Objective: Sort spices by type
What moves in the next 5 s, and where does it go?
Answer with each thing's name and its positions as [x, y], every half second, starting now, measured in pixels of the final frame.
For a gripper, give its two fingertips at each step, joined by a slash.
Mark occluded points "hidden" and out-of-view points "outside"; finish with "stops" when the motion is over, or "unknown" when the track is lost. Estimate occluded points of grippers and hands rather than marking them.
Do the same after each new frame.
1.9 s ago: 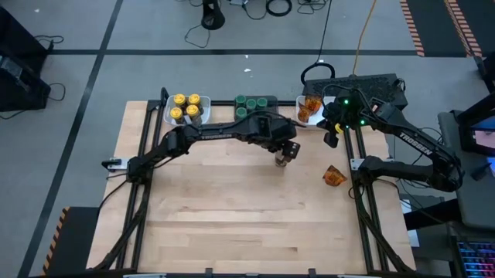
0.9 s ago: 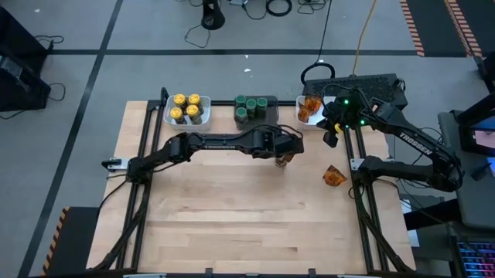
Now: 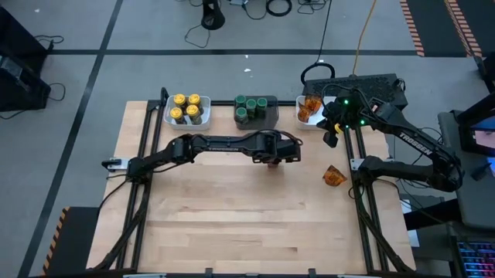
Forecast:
orange spice packet: [278, 158] [278, 159] [277, 160] [279, 153] [287, 135] [295, 118] [292, 132] [293, 132] [291, 129] [289, 127] [289, 125]
robot's left gripper: [276, 156]/[288, 155] [273, 159]/[283, 162] [271, 157]/[277, 161] [275, 153]/[275, 154] [285, 127]/[285, 127] [288, 113]/[288, 113] [287, 124]/[287, 124] [289, 123]/[289, 123] [289, 120]/[289, 120] [287, 116]/[287, 116] [288, 116]/[288, 116]
robot's right gripper: [317, 125]/[317, 125] [317, 125]/[317, 125] [317, 125]/[317, 125] [316, 125]/[316, 125] [318, 126]/[318, 126] [323, 118]/[323, 118] [309, 129]/[309, 124] [305, 136]/[305, 124] [296, 134]/[297, 124] [294, 134]/[295, 125] [291, 129]/[293, 119]

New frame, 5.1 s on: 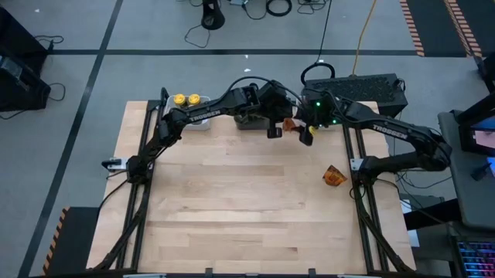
orange spice packet: [289, 124] [289, 120] [294, 118] [299, 116] [307, 109] [314, 102] [315, 101] [315, 103] [314, 104] [315, 105] [319, 106]
robot's left gripper: [288, 116]/[288, 116] [287, 117]/[287, 117] [285, 112]/[285, 115] [282, 103]/[283, 117] [266, 91]/[268, 105] [256, 95]/[258, 108] [258, 105]/[260, 116] [254, 104]/[255, 116] stops
robot's right gripper: [291, 128]/[293, 119] [291, 121]/[292, 119] [294, 120]/[294, 120] [300, 116]/[300, 116] [321, 102]/[321, 102] [330, 101]/[330, 101] [330, 102]/[330, 102] [329, 105]/[329, 105] [324, 109]/[324, 109] [325, 109]/[325, 109] [327, 108]/[331, 105]

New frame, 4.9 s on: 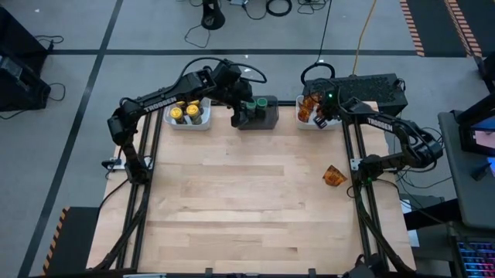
robot's right gripper: [324, 109]/[326, 108] [325, 106]/[333, 100] [316, 117]/[322, 111] [322, 149]/[327, 140] [336, 169]/[342, 162] [335, 169]/[342, 162] [336, 173]/[343, 166] [331, 179]/[337, 171] [330, 182]/[335, 174] [334, 183]/[339, 176] [331, 178]/[332, 178]

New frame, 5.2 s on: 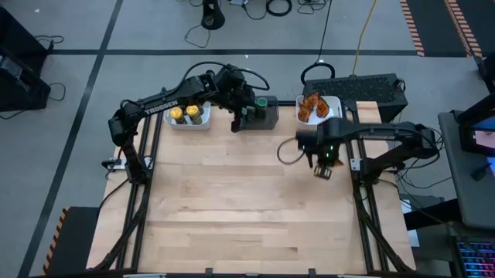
orange spice packet: [332, 161] [331, 125] [329, 115] [328, 113] [327, 113] [325, 114] [324, 115] [324, 115] [324, 115] [324, 115] hidden
robot's left gripper: [256, 107]/[256, 121] [256, 107]/[256, 121] [256, 107]/[256, 121] [256, 107]/[256, 121] [256, 107]/[255, 121] [255, 108]/[255, 122] [255, 108]/[255, 121] [256, 107]/[255, 121] [261, 101]/[261, 116] [241, 96]/[245, 111] [216, 109]/[221, 122]
robot's right gripper: [328, 166]/[328, 165] [327, 129]/[327, 129] [327, 117]/[327, 117] [326, 113]/[326, 113] [324, 116]/[325, 115] [323, 116]/[324, 113] [324, 116]/[327, 112] [323, 103]/[327, 98] [299, 103]/[301, 98] [286, 114]/[285, 107] [278, 134]/[277, 127]

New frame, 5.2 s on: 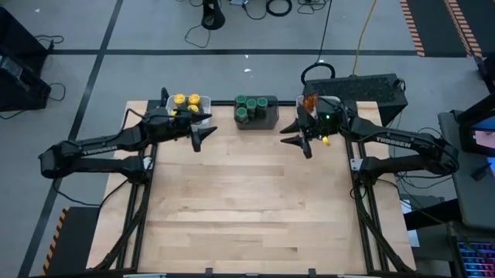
robot's left gripper: [213, 115]/[218, 127] [212, 124]/[217, 135] [207, 131]/[211, 141] [199, 134]/[202, 144] [197, 135]/[200, 145] [198, 136]/[200, 147] [198, 136]/[200, 147] [195, 132]/[200, 142] stops
robot's right gripper: [280, 139]/[279, 133] [287, 144]/[287, 138] [292, 152]/[292, 146] [295, 150]/[295, 144] [297, 151]/[297, 144] [300, 147]/[300, 141] [310, 138]/[312, 135] stops

